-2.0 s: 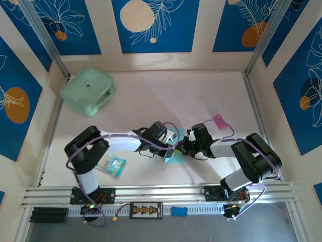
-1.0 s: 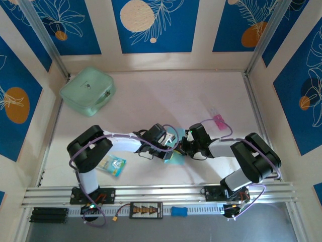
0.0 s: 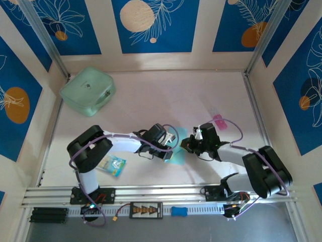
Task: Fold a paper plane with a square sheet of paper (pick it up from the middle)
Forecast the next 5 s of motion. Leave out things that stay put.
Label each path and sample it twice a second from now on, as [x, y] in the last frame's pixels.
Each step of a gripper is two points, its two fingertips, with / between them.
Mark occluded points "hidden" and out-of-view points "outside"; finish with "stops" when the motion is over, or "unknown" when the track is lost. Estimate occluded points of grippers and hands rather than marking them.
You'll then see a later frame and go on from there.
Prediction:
robot's left gripper: [171, 156]/[171, 156] [171, 156]/[171, 156] [170, 156]/[171, 156] [176, 153]/[176, 153] [171, 158]/[172, 158] [169, 159]/[170, 159] [169, 159]/[170, 159] [168, 159]/[169, 160] [164, 161]/[165, 162] [160, 162]/[161, 163] [157, 164]/[158, 164]
robot's right gripper: [181, 145]/[181, 145] [183, 147]/[183, 147] [180, 147]/[180, 147] [180, 147]/[180, 147] [180, 147]/[180, 147] [182, 146]/[182, 146] [174, 150]/[174, 150] stops

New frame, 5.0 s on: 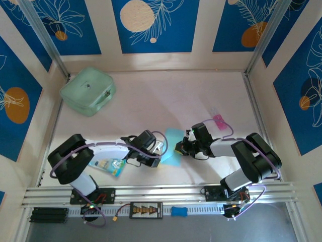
light blue folded paper: [173, 148] [172, 146] [172, 146] [172, 146] [172, 146] [172, 146] [172, 146] [172, 145] [172, 145] [172, 145] [176, 142]
robot's left gripper: [157, 164]/[158, 164] [159, 155]/[160, 155] [169, 148]/[170, 148] [167, 151]/[167, 152] [167, 151]/[167, 151] [167, 151]/[167, 151] [167, 151]/[167, 151] [167, 151]/[168, 151] [167, 151]/[168, 152] [166, 150]/[168, 151] [157, 137]/[162, 139]
robot's right gripper: [175, 149]/[176, 149] [173, 144]/[173, 144] [180, 152]/[183, 154] [179, 158]/[184, 161] [176, 157]/[181, 161] [174, 153]/[179, 157] [176, 145]/[181, 149] [176, 143]/[180, 147] [178, 145]/[180, 147] [179, 146]/[180, 146] [182, 141]/[183, 142]

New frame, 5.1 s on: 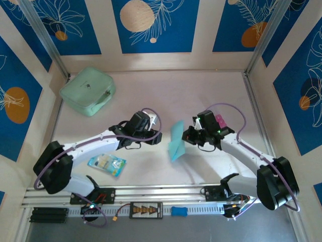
light blue folded paper: [177, 141] [184, 141] [182, 142] [170, 144] [169, 144] [169, 145] [170, 145] [170, 145] [168, 144] stops
robot's left gripper: [152, 134]/[160, 136] [136, 129]/[148, 131] [105, 130]/[122, 128] [119, 133]/[134, 134] [149, 139]/[159, 139] [156, 145]/[165, 144] [158, 149]/[164, 148] [161, 148]/[163, 148] [160, 145]/[161, 145] stops
robot's right gripper: [183, 138]/[183, 138] [193, 134]/[193, 134] [171, 138]/[173, 138] [161, 138]/[166, 138] [175, 143]/[175, 143] [174, 147]/[174, 148] [173, 147]/[174, 147] [173, 147]/[174, 147] [172, 142]/[177, 145] [172, 144]/[181, 141] [179, 143]/[189, 141]

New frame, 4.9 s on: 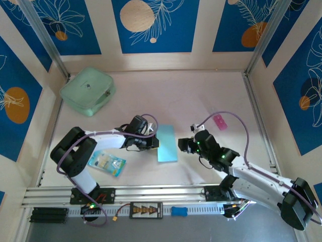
robot's left gripper: [159, 146]/[159, 146] [160, 146]/[160, 146] [160, 146]/[161, 146] [160, 146]/[161, 145] [161, 145]/[161, 145] [161, 145]/[161, 144] [159, 145]/[162, 143] [145, 135]/[152, 131] [152, 129]/[157, 126] [154, 134]/[160, 131] [156, 147]/[163, 143]
robot's right gripper: [181, 140]/[192, 138] [168, 162]/[174, 154] [160, 161]/[165, 152] [161, 159]/[164, 152] [163, 157]/[165, 153] [164, 156]/[165, 154] [165, 154]/[165, 154] [170, 146]/[170, 146] [163, 152]/[164, 152] stops

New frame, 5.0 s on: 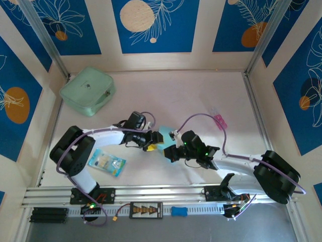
robot's left gripper: [157, 147]/[163, 143] [161, 144]/[162, 144] [161, 143]/[161, 143] [161, 143]/[161, 143] [161, 143]/[161, 143] [161, 143]/[161, 143] [155, 145]/[162, 141] [154, 135]/[160, 133] [167, 131]/[169, 131] [166, 139]/[167, 139] [167, 139]/[168, 139]
robot's right gripper: [164, 151]/[164, 151] [162, 157]/[166, 154] [159, 162]/[166, 153] [160, 160]/[167, 152] [162, 157]/[165, 154] [165, 156]/[165, 155] [165, 156]/[165, 156] [163, 151]/[163, 151] [163, 155]/[164, 155] [164, 156]/[164, 156] [167, 153]/[167, 153]

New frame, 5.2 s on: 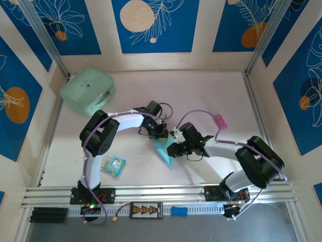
robot's left gripper: [167, 139]/[168, 139] [166, 140]/[167, 140] [166, 140]/[167, 140] [166, 140]/[167, 140] [166, 140]/[167, 140] [166, 140]/[167, 140] [166, 140]/[167, 140] [166, 140]/[167, 140] [166, 140]/[167, 140] [163, 138]/[168, 138] [160, 142]/[161, 142]

